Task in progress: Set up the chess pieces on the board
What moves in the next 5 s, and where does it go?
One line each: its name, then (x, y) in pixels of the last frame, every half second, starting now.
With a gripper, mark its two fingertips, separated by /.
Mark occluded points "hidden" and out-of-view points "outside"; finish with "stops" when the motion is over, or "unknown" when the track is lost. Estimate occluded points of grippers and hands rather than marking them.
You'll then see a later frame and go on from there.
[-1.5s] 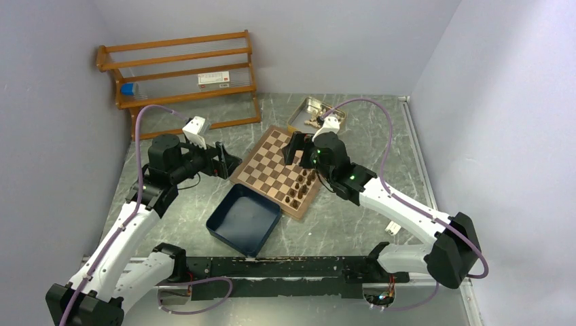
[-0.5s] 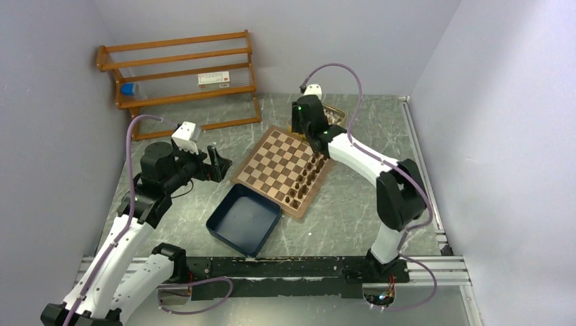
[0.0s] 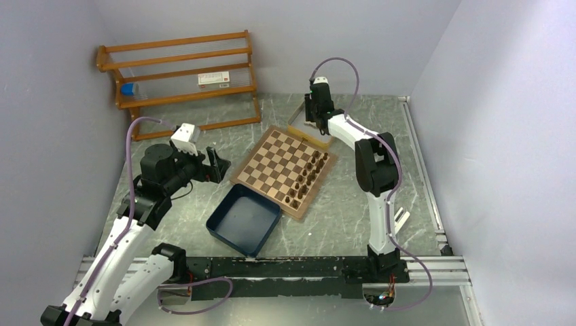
robot's left gripper: (205, 155)/(229, 161) (206, 155)/(229, 161) (206, 156)/(230, 161) (207, 156)/(230, 162) (207, 156)/(230, 162) (206, 156)/(230, 161) (202, 156)/(227, 160) (192, 158)/(218, 159) (184, 156)/(212, 157) stops
robot's right gripper: (309, 114)/(315, 113) (308, 110)/(315, 109) (311, 110)/(317, 108) (313, 113)/(316, 112) (314, 111)/(317, 110) (313, 98)/(317, 98) (280, 123)/(284, 122) (252, 160)/(255, 157) (243, 167)/(246, 165) stops

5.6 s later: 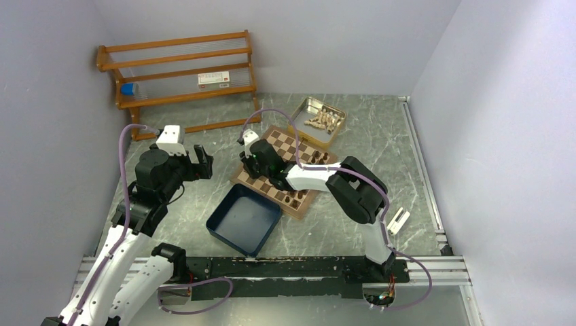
robot's left gripper: (184, 155)/(211, 156) (184, 155)/(211, 156) (183, 155)/(211, 156) (183, 155)/(211, 156) (183, 155)/(211, 156) (185, 156)/(212, 157) (193, 159)/(219, 161) stops
robot's right gripper: (245, 166)/(248, 164) (246, 166)/(249, 164) (246, 167)/(249, 164) (244, 170)/(251, 166) (243, 170)/(255, 162) (258, 130)/(271, 124) (304, 102)/(314, 101) (313, 102)/(319, 102) (316, 107)/(322, 107) (316, 103)/(323, 104) (317, 110)/(322, 110)

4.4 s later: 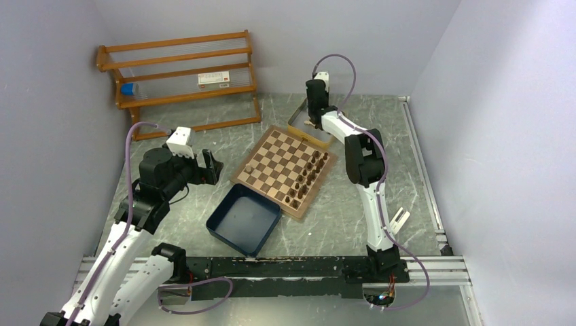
robot's left gripper: (197, 159)/(222, 163) (196, 158)/(221, 163) (196, 158)/(221, 163) (196, 158)/(221, 163) (196, 158)/(221, 163) (195, 158)/(220, 162) (192, 157)/(218, 161) (181, 156)/(208, 157) (177, 156)/(204, 156) stops
robot's right gripper: (316, 104)/(322, 104) (317, 109)/(323, 108) (319, 107)/(322, 107) (319, 106)/(321, 106) (319, 104)/(321, 104) (314, 102)/(317, 102) (271, 122)/(274, 120) (246, 155)/(248, 153) (238, 162)/(240, 160) (237, 169)/(239, 167) (238, 172)/(240, 170)

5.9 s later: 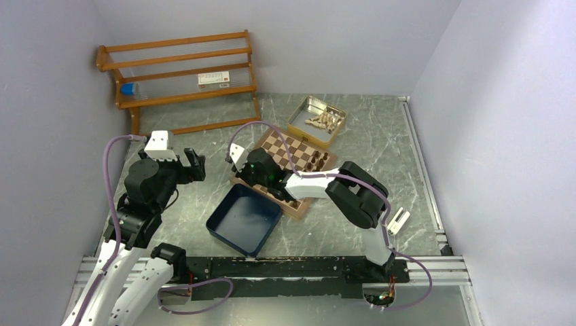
robot's left gripper: (175, 156)/(203, 155) (175, 156)/(203, 155) (175, 156)/(203, 155) (175, 156)/(203, 155) (175, 156)/(203, 155) (175, 156)/(204, 155) (195, 159)/(220, 162) stops
robot's right gripper: (238, 172)/(240, 170) (238, 172)/(240, 169) (238, 172)/(240, 169) (238, 173)/(240, 169) (236, 172)/(240, 166) (240, 152)/(247, 145) (290, 117)/(296, 115) (322, 115)/(328, 114) (325, 119)/(331, 118) (326, 120)/(333, 119) (328, 124)/(332, 123)

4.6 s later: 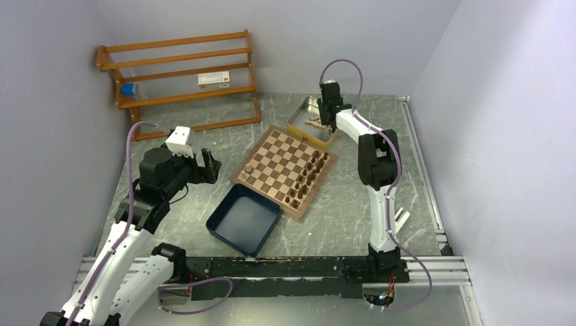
robot's right gripper: (327, 120)/(333, 119) (328, 124)/(331, 123) (328, 119)/(331, 118) (313, 110)/(316, 109) (280, 121)/(282, 120) (268, 133)/(271, 131) (271, 132)/(274, 131) (274, 131)/(277, 130) (274, 131)/(278, 130) (273, 132)/(280, 129) (268, 130)/(279, 125)

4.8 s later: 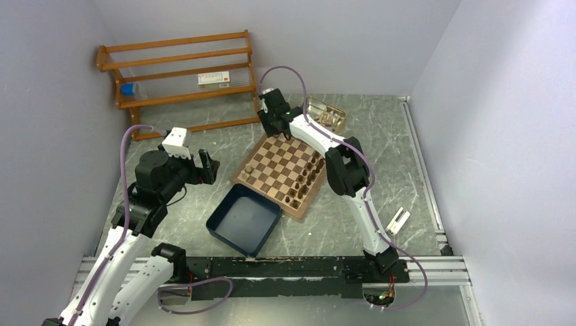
robot's left gripper: (193, 157)/(218, 161) (193, 157)/(218, 161) (193, 157)/(218, 161) (193, 157)/(218, 161) (193, 157)/(218, 161) (193, 157)/(218, 161) (193, 157)/(218, 161) (193, 157)/(218, 161) (193, 157)/(218, 161) (188, 157)/(215, 159) (180, 156)/(208, 156)
robot's right gripper: (269, 132)/(280, 128) (279, 112)/(287, 109) (316, 111)/(322, 110) (322, 117)/(327, 116) (322, 115)/(327, 115) (323, 115)/(327, 115) (325, 115)/(327, 115) (325, 114)/(327, 113) (323, 106)/(325, 106) (289, 133)/(291, 133) (266, 161)/(268, 160)

